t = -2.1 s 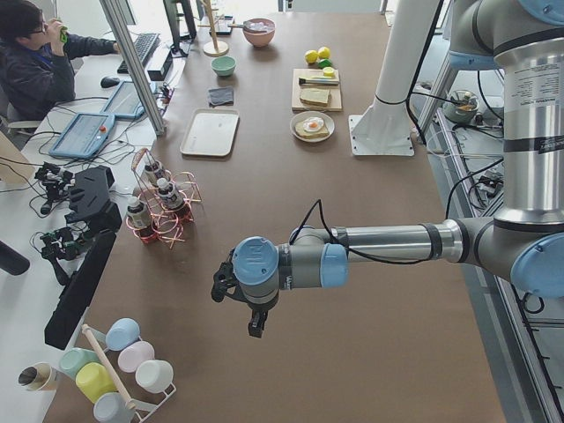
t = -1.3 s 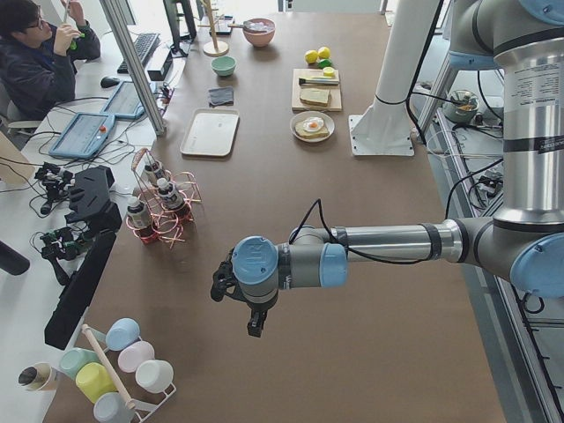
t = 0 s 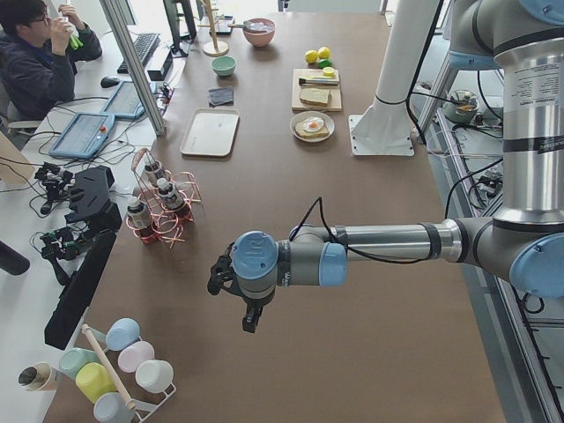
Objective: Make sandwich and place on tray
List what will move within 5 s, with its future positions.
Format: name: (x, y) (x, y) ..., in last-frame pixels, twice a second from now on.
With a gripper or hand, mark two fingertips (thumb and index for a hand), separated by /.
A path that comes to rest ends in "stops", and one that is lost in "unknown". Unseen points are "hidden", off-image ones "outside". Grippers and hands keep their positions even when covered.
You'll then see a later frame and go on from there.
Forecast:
green-handled stick tool: (70, 32) (76, 13) (81, 15) (83, 37) (86, 40) (89, 42) (92, 45) (95, 46) stops
human hand on the left: (66, 22)/(71, 27) (68, 24)/(75, 29) (70, 26)/(77, 29) (71, 28)/(79, 30) (74, 30)/(82, 33) (77, 32)/(85, 35) (81, 34)/(88, 38) (84, 35)/(91, 39) stops
human hand on the right: (64, 13)/(59, 9) (64, 13)/(59, 9) (65, 19)/(60, 15) (65, 30)/(61, 27) (66, 31)/(61, 28) (67, 32)/(61, 29) (68, 32)/(63, 29) (72, 31)/(68, 28) stops
robot's left gripper: (254, 323)/(265, 290) (222, 287)/(240, 258) (212, 233)/(230, 210) (236, 195)/(245, 172) (263, 160)/(267, 140) (281, 144)/(283, 124) (283, 142)/(285, 122) stops
robot's right gripper: (286, 8)/(282, 1) (282, 8)/(277, 3) (275, 19)/(269, 14) (277, 37)/(275, 31) (291, 62)/(291, 55) (308, 82)/(309, 76) (318, 87)/(320, 83) (323, 91)/(324, 88) (323, 93)/(324, 90) (324, 93)/(324, 92) (322, 86)/(322, 86)

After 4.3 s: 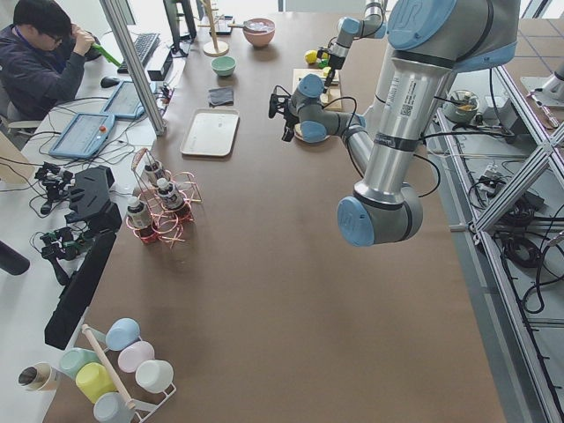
plain bread slice: (315, 96) (315, 96) (315, 96) (315, 96) hidden hidden hidden hidden (309, 123) stops
human hand on the left: (86, 35)/(93, 40) (86, 36)/(93, 41) (86, 36)/(93, 42) (86, 36)/(93, 42) (86, 36)/(93, 42) (87, 36)/(93, 42) (87, 36)/(93, 42) (79, 32)/(87, 38) (72, 29)/(81, 34) (65, 29)/(70, 30) (57, 29)/(59, 26)
robot's left gripper: (283, 139)/(285, 120) (283, 139)/(285, 120) (284, 137)/(286, 118) (284, 136)/(286, 117) (284, 136)/(286, 117) (284, 136)/(286, 117) (283, 137)/(286, 118) (285, 142)/(286, 123) (302, 148)/(302, 129) (315, 150)/(315, 134) (317, 147)/(316, 136)
robot's right gripper: (323, 93)/(324, 92) (323, 90)/(323, 90) (321, 85)/(321, 85) (319, 101)/(319, 101) (317, 113)/(317, 113) (316, 115)/(316, 114) (316, 114)/(313, 112) (298, 100)/(295, 95) (272, 74)/(273, 67) (267, 58)/(266, 49) (266, 55)/(265, 47)

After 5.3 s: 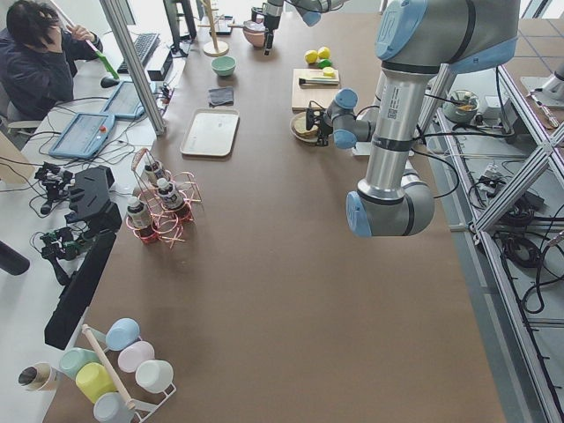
plain bread slice: (309, 123) (310, 123) (310, 123) (301, 118) (288, 115) (256, 118) (223, 121) (207, 121) stops
round white plate: (312, 127) (312, 126) (313, 126) (304, 121) (290, 118) (258, 121) (226, 124) (209, 124) (209, 123) (210, 127) (211, 128)
bread slice with fried egg: (312, 127) (312, 127) (312, 127) (303, 122) (290, 119) (258, 122) (225, 125) (209, 125) (209, 124) (210, 128) (210, 129)
green-handled stick tool: (91, 45) (79, 45) (68, 46) (68, 43) (70, 42) (76, 44) (81, 46) (84, 47) (83, 45) (81, 38) (81, 37)
human hand on the left: (53, 29)/(52, 23) (56, 27)/(56, 21) (60, 26)/(61, 19) (62, 27)/(66, 24) (64, 29)/(71, 28) (70, 31)/(77, 33) (76, 34)/(83, 37) (78, 35)/(86, 39) (77, 34)/(85, 36) (75, 28)/(81, 29) (74, 27)/(81, 29)
human hand on the right: (76, 34)/(68, 28) (73, 33)/(66, 27) (71, 32)/(64, 26) (73, 28)/(67, 23) (76, 26)/(69, 20) (77, 26)/(70, 20) (77, 26)/(70, 20) (78, 25)/(70, 19) (75, 22)/(68, 16) (69, 17)/(61, 11) (68, 16)/(60, 10)
robot's left gripper: (316, 145)/(316, 136) (315, 144)/(315, 139) (315, 143)/(314, 140) (310, 138)/(310, 137) (292, 134)/(292, 133) (254, 132)/(254, 131) (215, 136)/(215, 135) (203, 136)/(203, 135) (205, 130)/(205, 130) (200, 131)/(204, 120) (205, 126)/(210, 109)
robot's right gripper: (266, 55)/(265, 47) (266, 55)/(265, 47) (266, 55)/(265, 47) (267, 53)/(267, 45) (266, 42)/(264, 33) (269, 27)/(266, 19) (276, 18)/(271, 11) (277, 15)/(273, 8) stops

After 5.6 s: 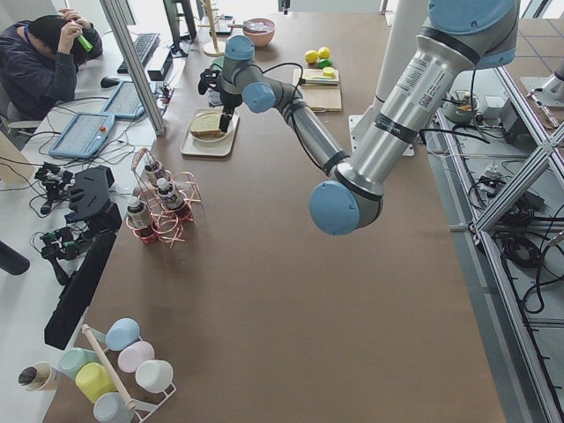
green-handled stick tool: (81, 38) (82, 39) (77, 35) (74, 32) (75, 33) (73, 34) (71, 34) (69, 33) (70, 32) (70, 28) (69, 25)
human hand on the right: (68, 16)/(60, 11) (68, 16)/(60, 11) (67, 14)/(60, 9) (70, 13)/(64, 7) (76, 12)/(71, 5) (73, 10)/(68, 4) (69, 8)/(64, 3) (66, 7)/(61, 2) (68, 6)/(64, 1) (73, 6)/(77, 0) (99, 32)/(107, 27)
robot's left gripper: (226, 142)/(234, 124) (225, 200)/(238, 179) (228, 256)/(245, 230) (235, 289)/(249, 260) (248, 314)/(259, 283) (265, 318)/(273, 285) stops
robot's right gripper: (287, 13)/(284, 6) (286, 6)/outside outside outside (295, 1)/outside (296, 2)/outside (295, 5)/outside (292, 10)/(293, 2) stops

